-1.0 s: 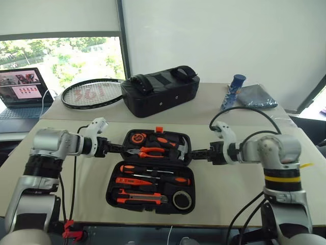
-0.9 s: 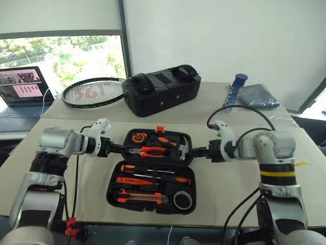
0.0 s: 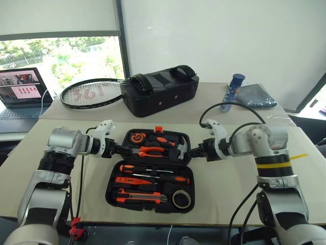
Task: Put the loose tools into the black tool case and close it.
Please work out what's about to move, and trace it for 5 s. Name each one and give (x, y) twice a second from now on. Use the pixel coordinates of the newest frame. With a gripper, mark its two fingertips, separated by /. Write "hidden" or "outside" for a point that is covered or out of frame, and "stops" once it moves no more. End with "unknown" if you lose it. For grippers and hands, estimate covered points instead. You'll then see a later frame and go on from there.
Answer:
black tool case: (153, 172) (154, 167) (156, 163) (157, 159) (155, 173) (152, 185) (151, 191) (152, 187) (156, 170) stops
left gripper: (129, 154)/(135, 152) (127, 151)/(130, 149) (125, 148)/(126, 146) (121, 146)/(120, 144) (116, 155)/(119, 162) (103, 164)/(110, 183) (84, 181)/(91, 193) (112, 188)/(112, 190) (122, 185)/(122, 187) (121, 174)/(121, 176) (161, 156)/(162, 157)
right gripper: (187, 156)/(185, 154) (188, 152)/(188, 151) (189, 149)/(191, 147) (194, 147)/(195, 147) (197, 159)/(195, 167) (203, 170)/(199, 189) (214, 184)/(213, 202) (194, 186)/(194, 188) (192, 159)/(192, 161) (206, 183)/(206, 184) (173, 192)/(173, 194)

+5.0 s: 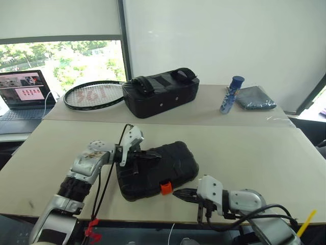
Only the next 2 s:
left gripper: (161, 156)/(162, 157) (162, 156)/(163, 158) (159, 157)/(160, 158) (158, 156)/(158, 157) (124, 161)/(127, 170)
right gripper: (173, 192)/(173, 194) (165, 194)/(165, 196) (163, 192)/(163, 194) (161, 189)/(161, 191) (195, 184)/(194, 196)

